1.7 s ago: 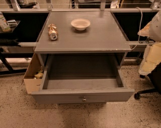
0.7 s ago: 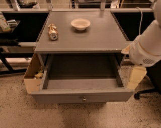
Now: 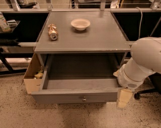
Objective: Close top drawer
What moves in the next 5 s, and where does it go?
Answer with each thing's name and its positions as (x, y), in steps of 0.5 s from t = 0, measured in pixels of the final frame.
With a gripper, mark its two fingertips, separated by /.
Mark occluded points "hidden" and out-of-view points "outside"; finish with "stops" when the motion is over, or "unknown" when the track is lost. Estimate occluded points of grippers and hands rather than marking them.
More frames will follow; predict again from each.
grey top drawer: (83, 79) (83, 79) (83, 79) (83, 79) (83, 79) (83, 79) (83, 79) (83, 77) (82, 73) stops
robot gripper: (113, 74)/(120, 108) (112, 77)/(118, 107) (109, 87)/(112, 102) (105, 96)/(106, 99) (101, 99)/(102, 102) (100, 100)/(101, 103) (99, 101)/(100, 104) (99, 98)/(101, 107) (98, 89)/(104, 118) (98, 90)/(104, 116) (99, 92)/(102, 104)

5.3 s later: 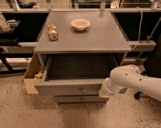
grey top drawer: (82, 73) (82, 72) (82, 72) (82, 72) (82, 71) (82, 69) (82, 66) stops
robot gripper: (100, 93)/(101, 96) (100, 91)/(101, 94) (99, 90)/(100, 92) (99, 90)/(100, 92) (99, 88)/(101, 96) (99, 84)/(102, 102) (99, 79)/(103, 105) (98, 79)/(102, 96) (99, 81)/(100, 85) (99, 81)/(100, 84) (99, 80)/(100, 82)

